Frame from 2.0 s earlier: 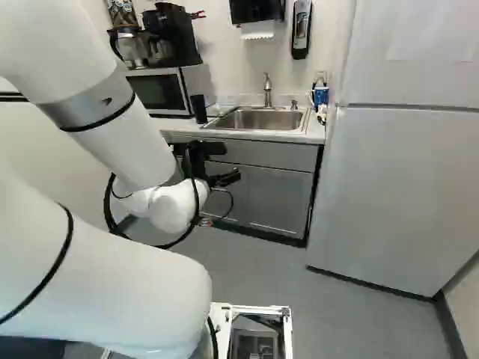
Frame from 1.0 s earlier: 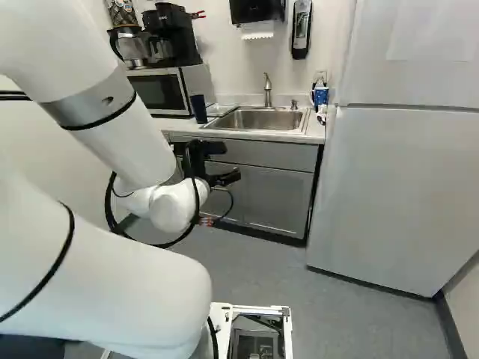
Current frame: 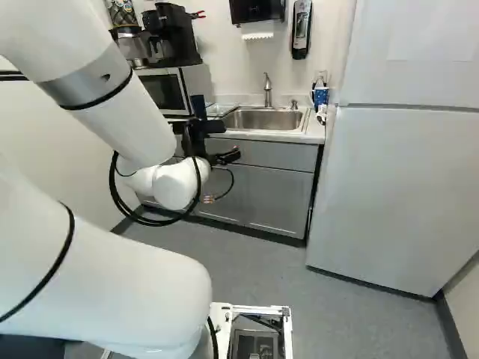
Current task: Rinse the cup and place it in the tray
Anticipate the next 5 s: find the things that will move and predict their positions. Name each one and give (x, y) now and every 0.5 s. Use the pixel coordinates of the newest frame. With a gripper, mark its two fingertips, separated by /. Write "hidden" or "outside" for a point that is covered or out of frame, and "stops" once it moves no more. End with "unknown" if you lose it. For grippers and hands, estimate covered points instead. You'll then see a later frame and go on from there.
black robot gripper: (236, 150)/(239, 153) (234, 140)/(238, 143) (233, 129)/(237, 132) (231, 119)/(235, 121) (230, 111)/(234, 113) (229, 102)/(233, 105) (229, 96)/(232, 98) (228, 89)/(232, 91) (228, 83)/(232, 85) (228, 78)/(232, 80) (228, 74)/(232, 75)

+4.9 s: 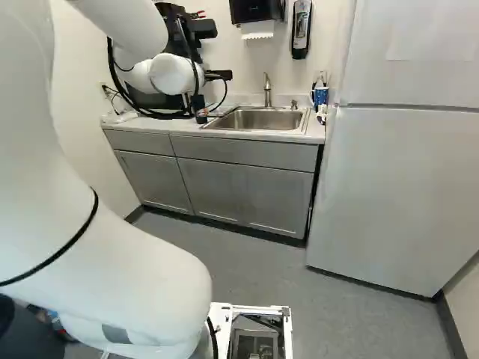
dark blue cup: (199, 109) (198, 110) (197, 111) (190, 114) (185, 117) (180, 120) (174, 122) (169, 124) stops
black robot gripper: (228, 74)/(232, 76) (228, 73)/(232, 74) (228, 72)/(232, 73) (228, 72)/(232, 73) (228, 72)/(232, 73) (228, 72)/(232, 73) (228, 72)/(232, 73) (228, 72)/(232, 73) (231, 71)/(235, 73) (239, 70)/(243, 72) (248, 71)/(251, 73)

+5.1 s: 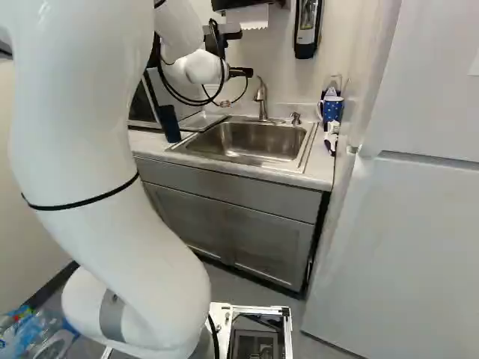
black robot gripper: (249, 72)/(253, 73) (254, 76)/(258, 77) (257, 79)/(261, 80) (260, 79)/(264, 79) (261, 75)/(265, 76) (262, 73)/(266, 74) (263, 72)/(267, 74) (263, 72)/(267, 73) (263, 73)/(267, 74) (263, 75)/(267, 77) (263, 86)/(267, 87)

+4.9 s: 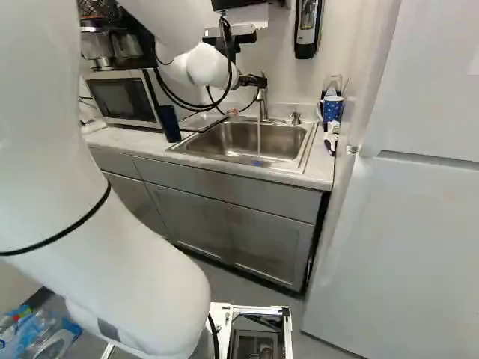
black robot gripper: (263, 82)/(267, 84) (262, 99)/(266, 101) (260, 114)/(263, 116) (259, 118)/(263, 120) (251, 118)/(255, 120) (239, 118)/(243, 119) (226, 117)/(230, 119) (213, 117)/(217, 119) (201, 117)/(204, 118) (189, 115)/(193, 117) (184, 115)/(189, 116)

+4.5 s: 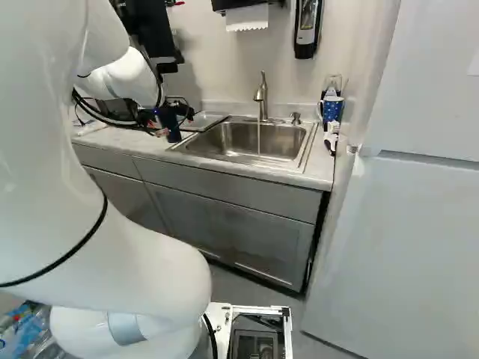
dark blue cup: (169, 124) (169, 124) (169, 124) (169, 124) (169, 124) (169, 124) (169, 124) (169, 124) (170, 124) (171, 123) (174, 116)
black robot gripper: (189, 115)/(193, 117) (184, 115)/(189, 116) (178, 115)/(186, 116) (172, 115)/(185, 117) (167, 117)/(188, 119) (164, 118)/(190, 121) (165, 118)/(192, 121) (165, 119)/(191, 121) (165, 117)/(187, 120) (165, 116)/(183, 118) (168, 108)/(187, 111)

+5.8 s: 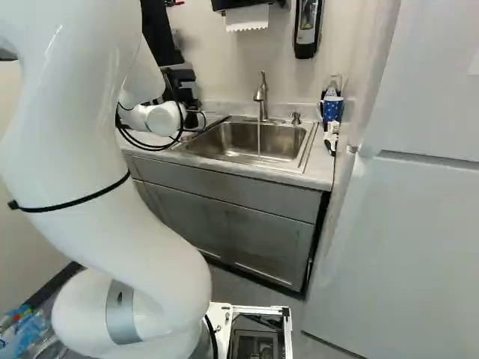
dark blue cup: (186, 108) (198, 109) (209, 115) (219, 120) (228, 127) (236, 129) (245, 128) (254, 127) (259, 126) stops
black robot gripper: (181, 101)/(201, 103) (192, 102)/(212, 104) (203, 108)/(222, 110) (213, 114)/(233, 116) (222, 120)/(241, 122) (229, 122)/(248, 124) (238, 121)/(258, 123) (247, 120)/(266, 122) (251, 120)/(271, 122) stops

